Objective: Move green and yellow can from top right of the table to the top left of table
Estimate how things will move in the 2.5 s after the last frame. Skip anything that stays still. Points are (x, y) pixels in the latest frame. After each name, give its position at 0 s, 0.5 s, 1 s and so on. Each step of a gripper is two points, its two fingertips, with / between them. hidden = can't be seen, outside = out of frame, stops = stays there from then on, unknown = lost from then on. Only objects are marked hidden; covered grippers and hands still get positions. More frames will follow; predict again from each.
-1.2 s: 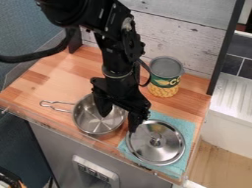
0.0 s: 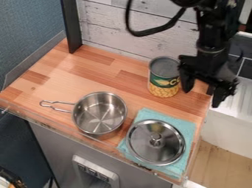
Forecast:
green and yellow corn can: (165, 77) (165, 77) (150, 71) (125, 63) (106, 56) (95, 51)
black robot gripper: (187, 92)/(215, 107) (191, 83)/(217, 96) (170, 80)/(195, 91) (139, 76)/(162, 84) (115, 66)/(138, 73) (98, 61)/(120, 67)

